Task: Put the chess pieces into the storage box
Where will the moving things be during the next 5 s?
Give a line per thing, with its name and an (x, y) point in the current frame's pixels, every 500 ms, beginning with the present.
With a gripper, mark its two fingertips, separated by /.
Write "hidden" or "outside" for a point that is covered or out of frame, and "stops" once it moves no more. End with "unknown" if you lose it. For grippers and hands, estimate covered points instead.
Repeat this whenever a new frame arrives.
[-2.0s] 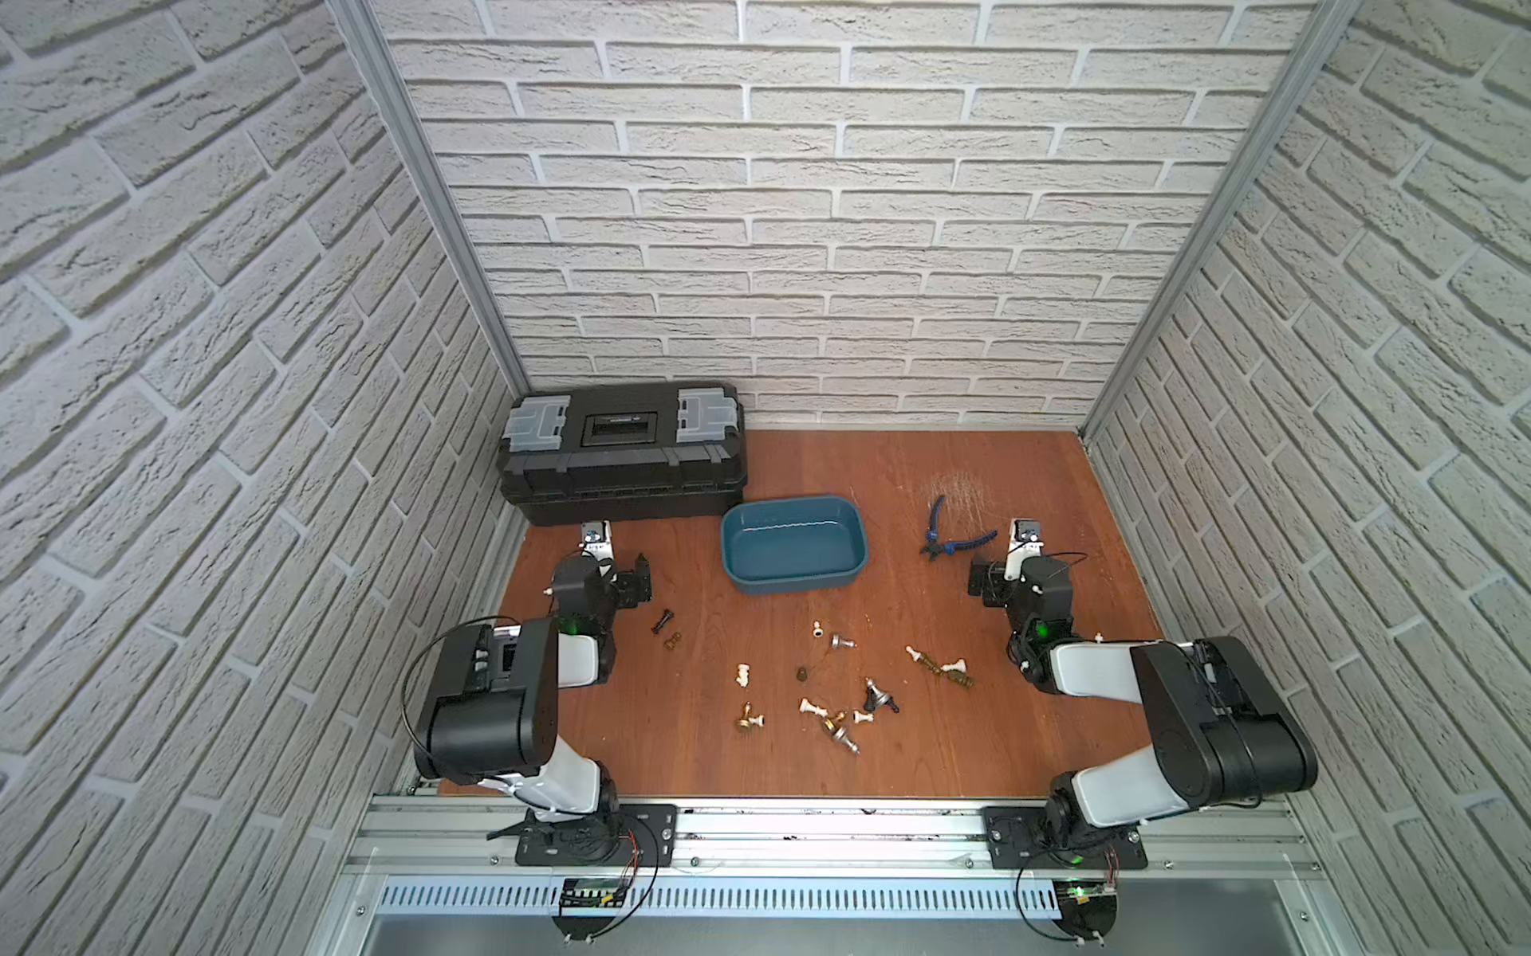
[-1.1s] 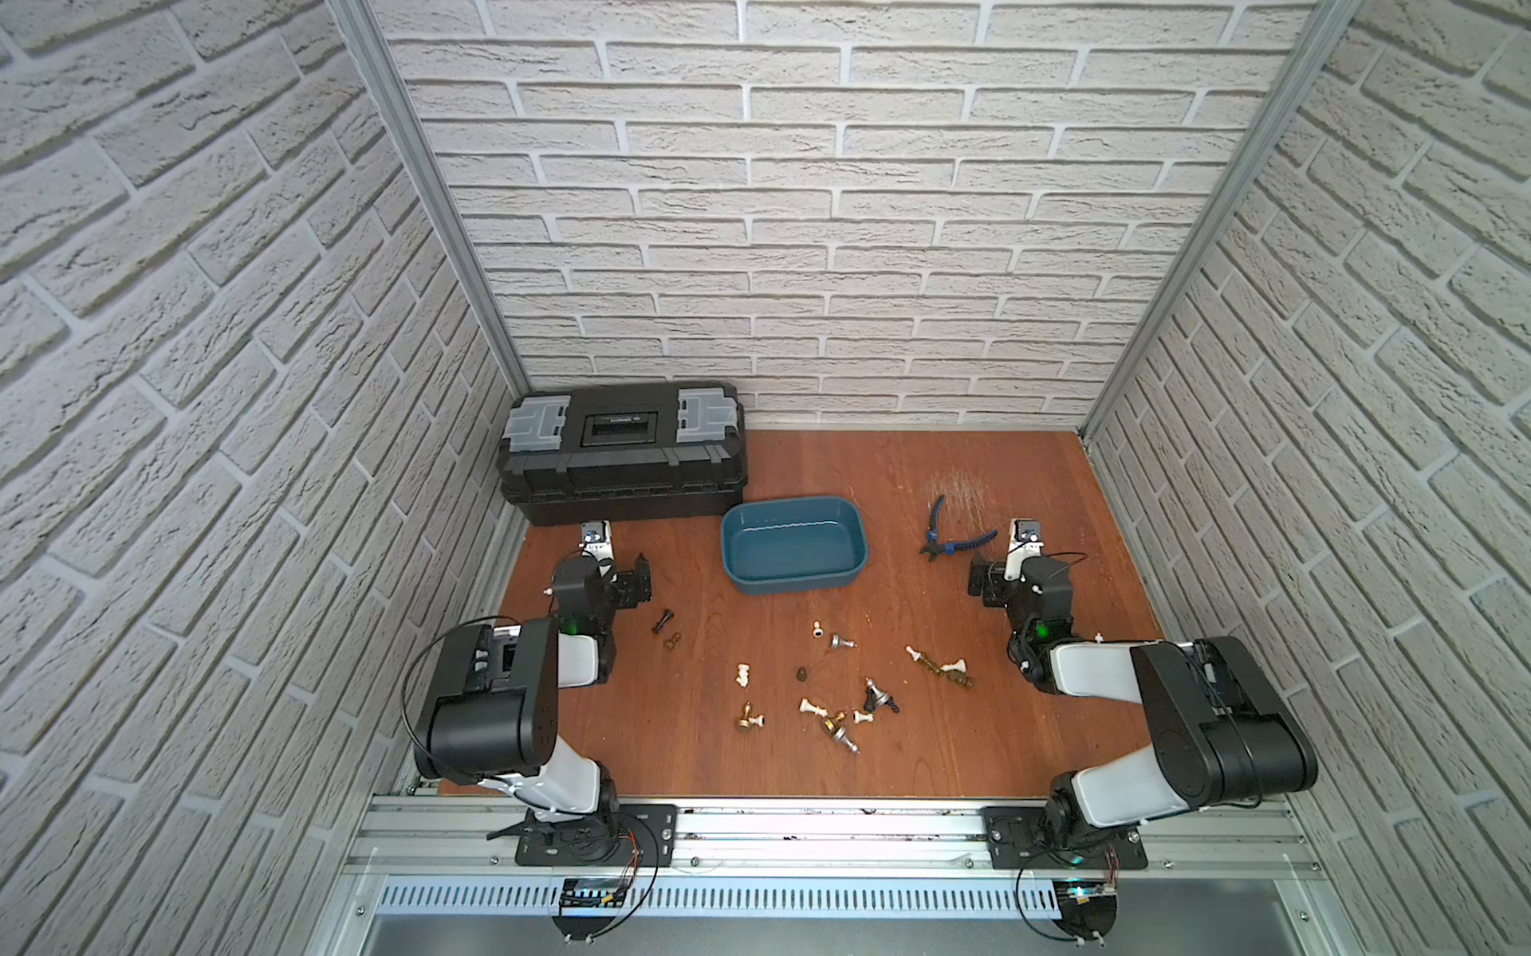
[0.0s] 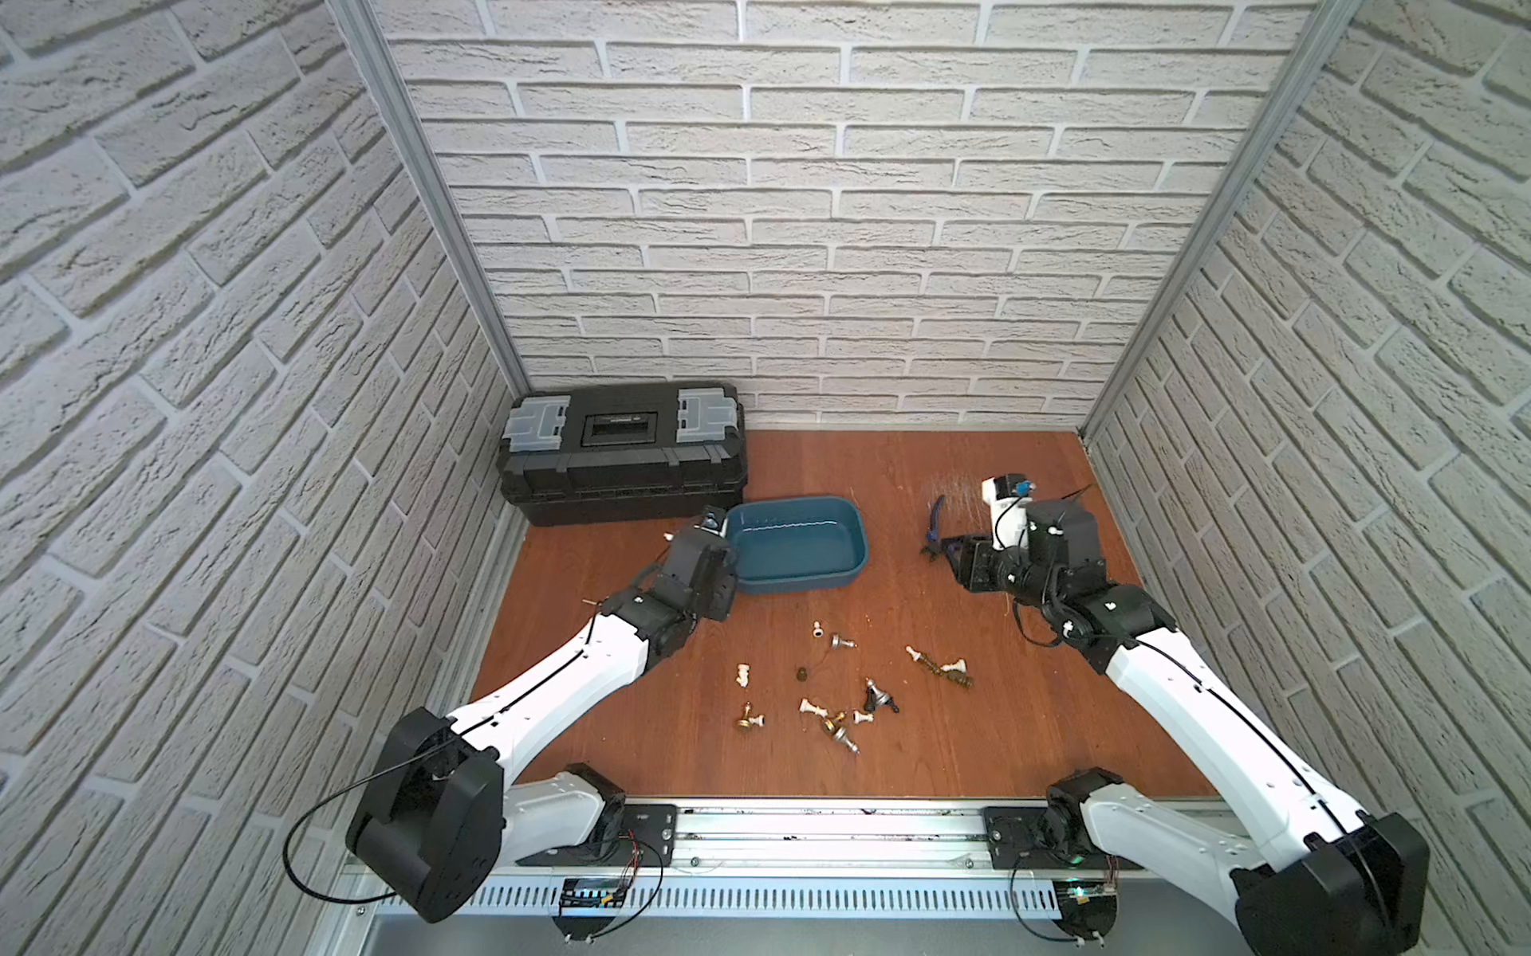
cream chess piece: (742, 676) (742, 676) hidden hidden hidden hidden hidden (780, 557) stops
robot's left gripper: (693, 569)/(728, 578) (750, 644)/(777, 649) (748, 655)/(772, 657) (724, 668)/(747, 668) (733, 675)/(752, 676) (735, 672)/(747, 673) (760, 577)/(771, 578) (767, 532)/(785, 535) (746, 529)/(776, 532) (693, 587)/(725, 585) (686, 591)/(718, 589)
robot's right gripper: (942, 544)/(967, 543) (894, 616)/(912, 611) (885, 614)/(903, 608) (874, 618)/(892, 613) (872, 620)/(891, 615) (869, 614)/(888, 608) (876, 601)/(894, 595) (882, 612)/(902, 605) (852, 642)/(870, 632) (801, 674)/(817, 660) (795, 675)/(810, 661)

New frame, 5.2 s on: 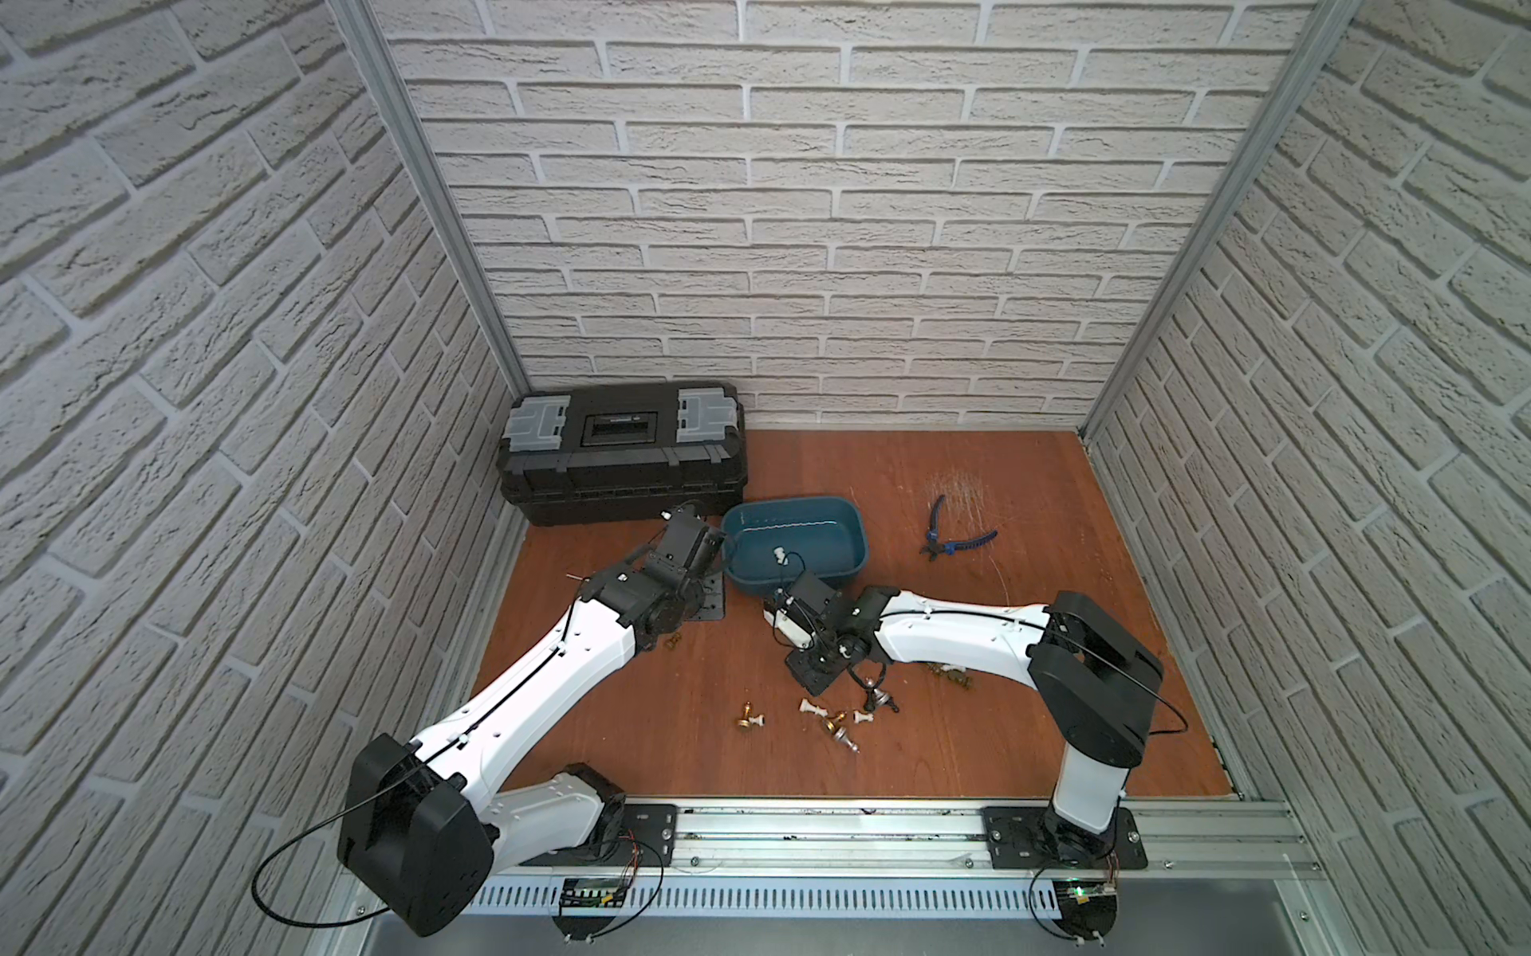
robot's left gripper: (684, 593)/(717, 590) (681, 595)/(714, 593) (678, 593)/(711, 590) (675, 592)/(708, 590) (681, 596)/(713, 595) (804, 623)/(830, 647) (836, 651)/(856, 675) (830, 628)/(851, 647) (826, 620)/(844, 641) (834, 636)/(850, 657) (836, 638)/(845, 650)
robot's right gripper: (796, 677)/(810, 663) (797, 671)/(803, 665) (798, 657)/(802, 653) (789, 532)/(794, 529) (800, 547)/(815, 540) (857, 561)/(877, 552) (900, 599)/(920, 593) (933, 586)/(957, 583) (947, 582)/(969, 578) stops

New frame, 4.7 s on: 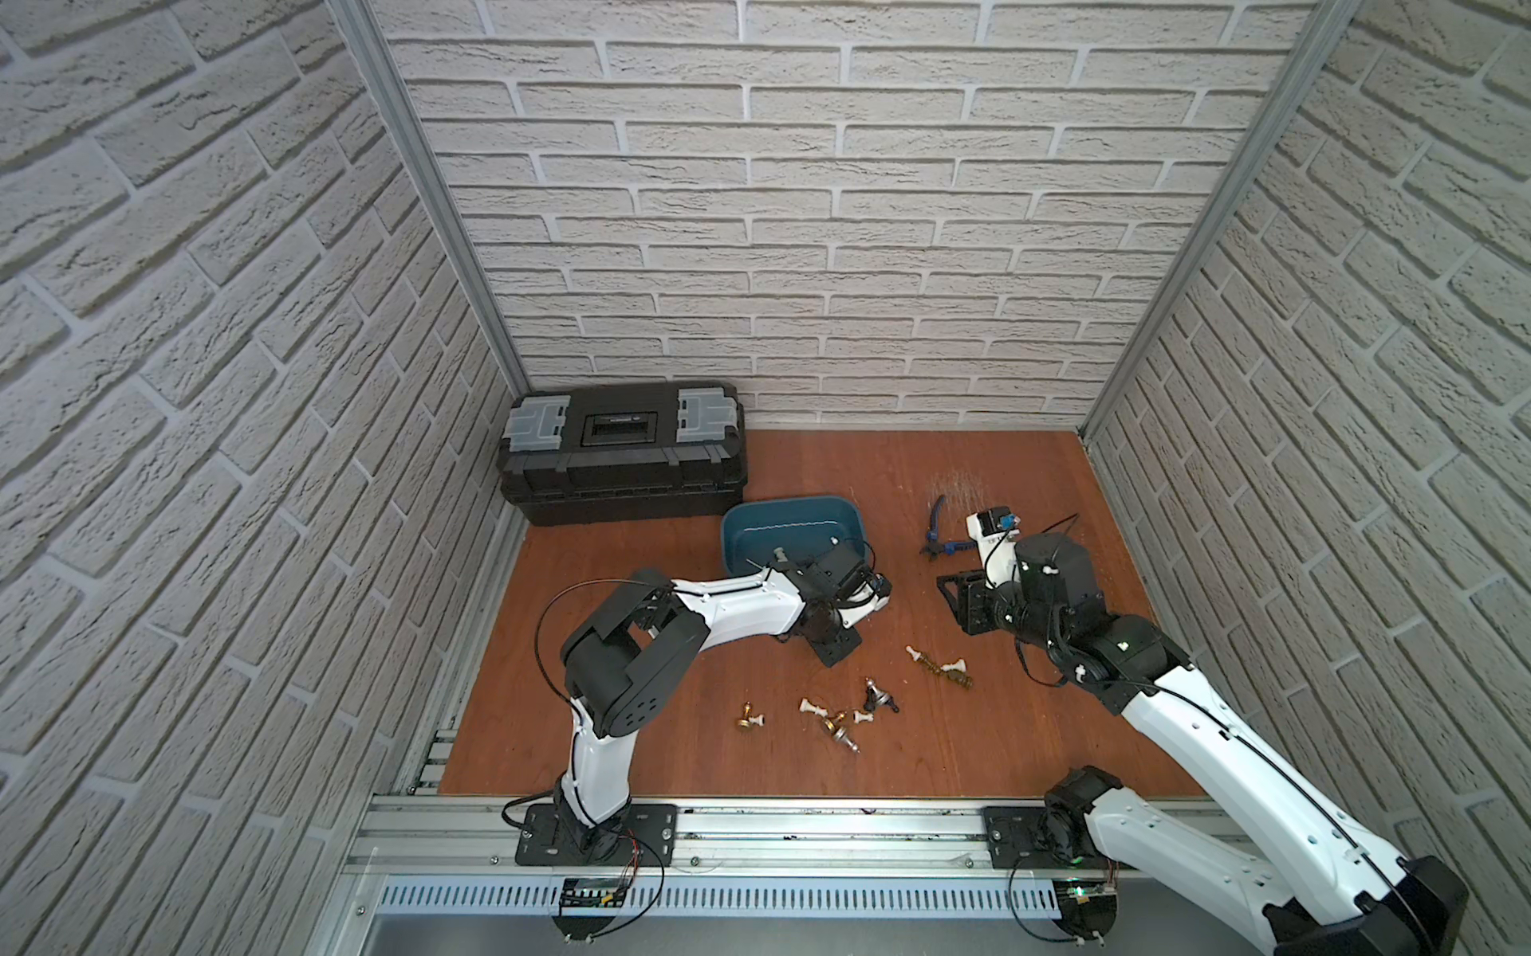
robot's left gripper: (837, 639)/(847, 652) (836, 606)/(846, 617) (765, 517)/(779, 520) (758, 541)/(780, 546) (751, 541)/(779, 546) (706, 612)/(736, 614) (672, 615)/(703, 614) (668, 622)/(699, 620) (667, 622)/(698, 620) (668, 615)/(699, 614) (667, 608)/(697, 606)
robot's right gripper: (940, 581)/(961, 577) (947, 576)/(969, 573) (922, 595)/(942, 592) (906, 617)/(926, 614) (897, 653)/(916, 645) (849, 670)/(868, 659) (813, 644)/(831, 632) (811, 637)/(828, 627) (815, 634)/(822, 629) (801, 606)/(809, 602) (796, 528)/(803, 526)

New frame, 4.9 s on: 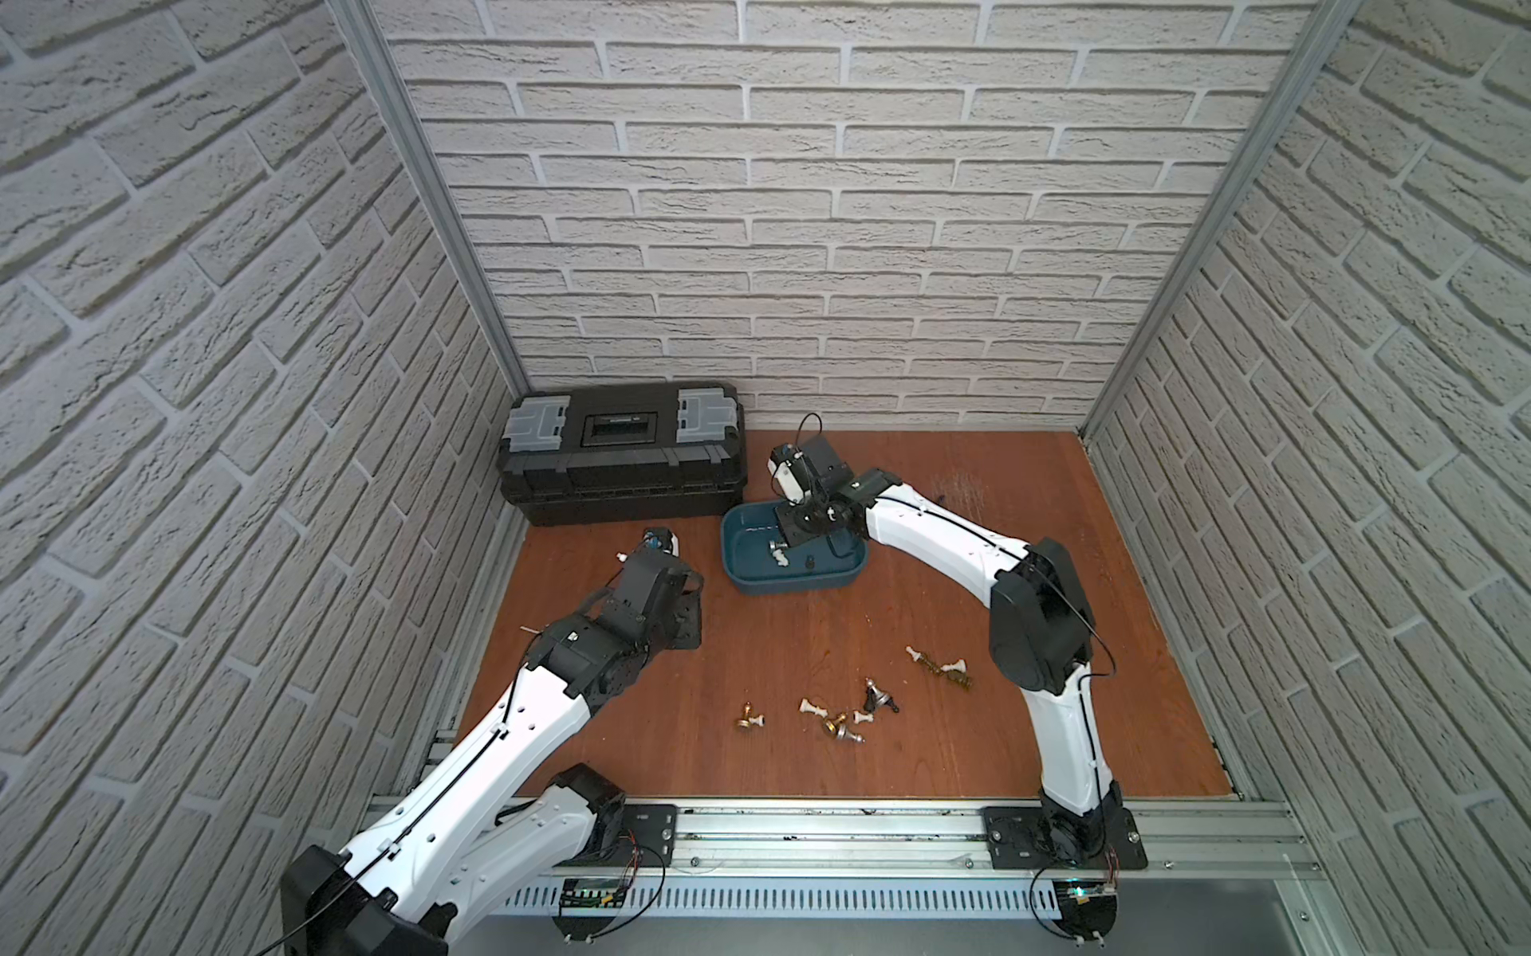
robot's left gripper: (667, 607)/(697, 605) (675, 620)/(706, 618) (726, 669)/(757, 674) (724, 691)/(754, 694) (737, 706)/(763, 711) (723, 726)/(747, 728) (723, 726)/(746, 729) (723, 719)/(749, 724) (729, 718)/(745, 722) (708, 626)/(725, 626) (746, 534)/(764, 537)
robot's right gripper: (785, 522)/(792, 519) (805, 533)/(822, 527) (845, 572)/(864, 565) (867, 598)/(887, 590) (867, 599)/(887, 591) (865, 602)/(885, 594) (860, 608)/(880, 600) stops

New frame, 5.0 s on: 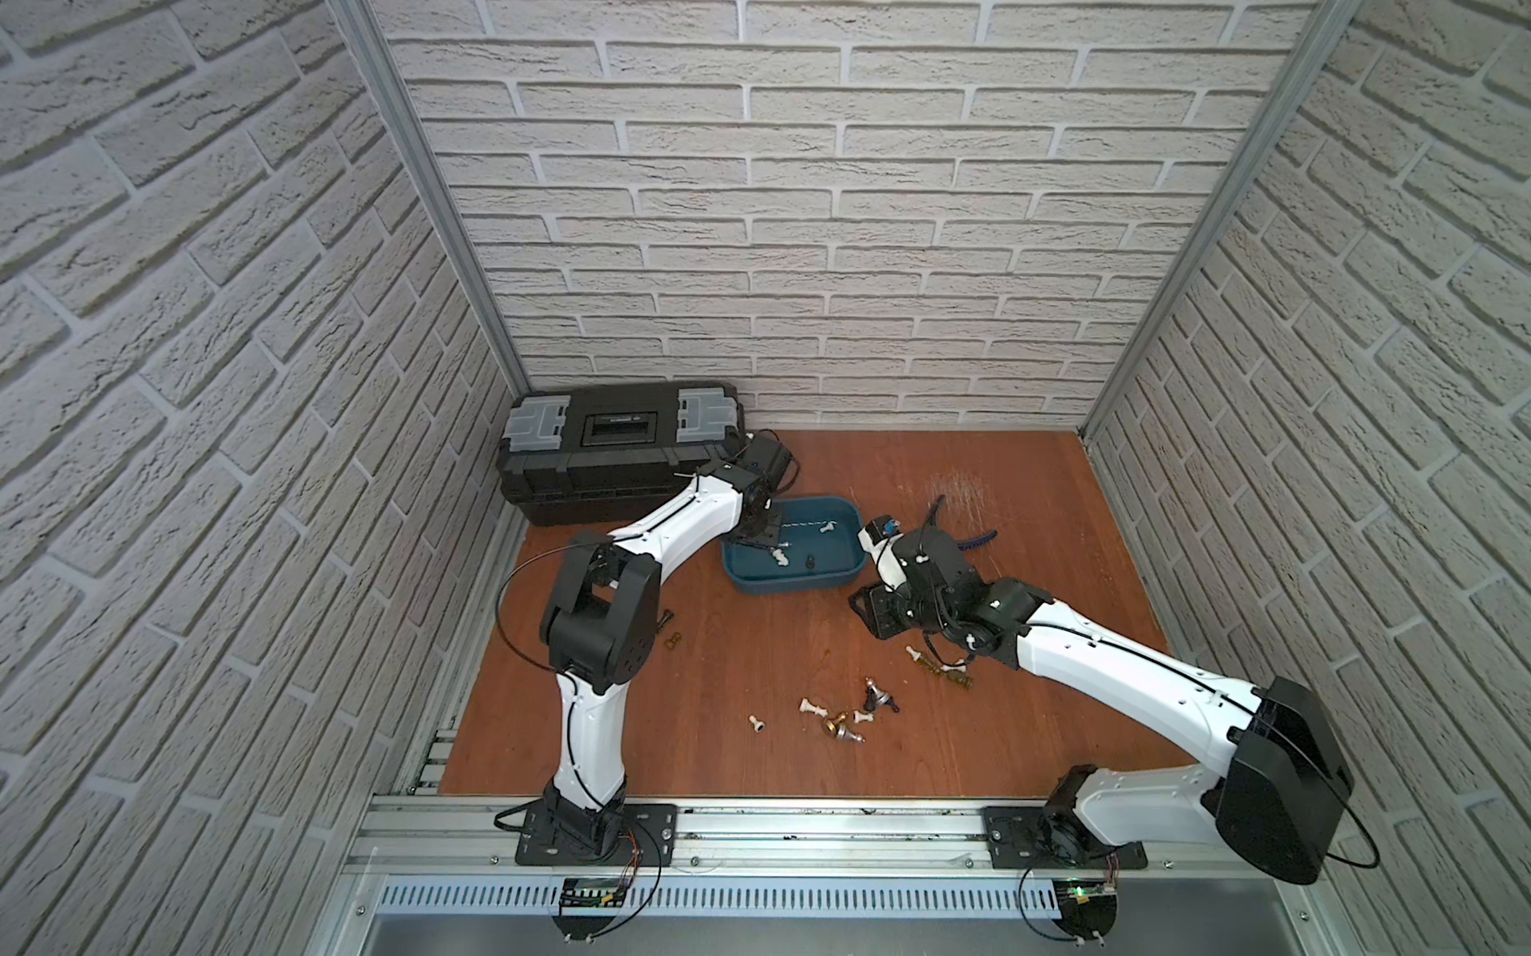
robot's left gripper: (746, 534)/(764, 537) (738, 546)/(762, 551) (697, 562)/(726, 564) (659, 627)/(687, 625) (652, 624)/(678, 621) (641, 625)/(666, 621) (637, 631)/(663, 627) (640, 626)/(666, 623) (640, 600)/(666, 597) (646, 609)/(673, 606) (704, 625)/(735, 630)
robot's right gripper: (851, 602)/(870, 594) (838, 622)/(857, 611) (806, 671)/(821, 653) (783, 714)/(793, 693) (776, 741)/(783, 717) (753, 735)/(762, 712) (753, 730)/(759, 717) (760, 719)/(764, 710) (767, 645)/(773, 637) (779, 548)/(787, 543) (811, 550)/(828, 541)

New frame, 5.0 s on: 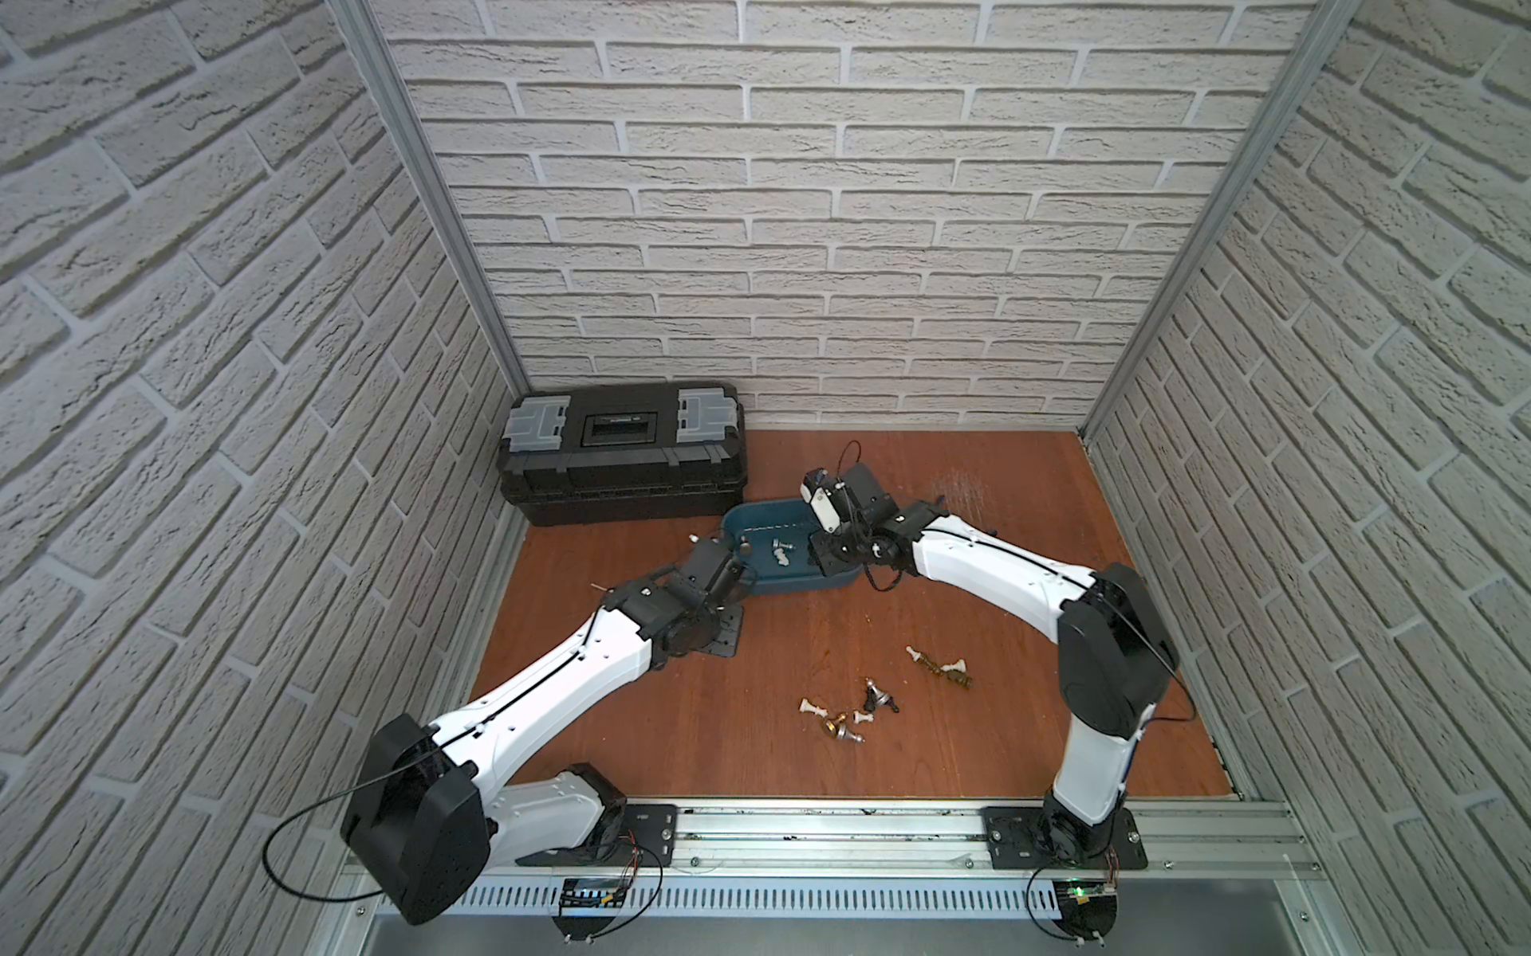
robot's left gripper: (704, 625)/(734, 630) (746, 612)/(773, 618) (666, 610)/(693, 606) (669, 632)/(693, 630) (665, 644)/(686, 642) (679, 641)/(687, 641) (716, 601)/(723, 601) (758, 497)/(765, 498) (789, 529)/(796, 530) (788, 527)/(805, 529) (766, 544)/(784, 546)
robot's right gripper: (811, 550)/(828, 541) (878, 588)/(898, 580) (890, 592)/(910, 585) (886, 592)/(906, 586) (882, 597)/(901, 590) (876, 591)/(895, 585) (881, 584)/(901, 578) (899, 573)/(919, 566) (919, 586)/(940, 578) (901, 594)/(922, 585) (918, 654)/(940, 648)

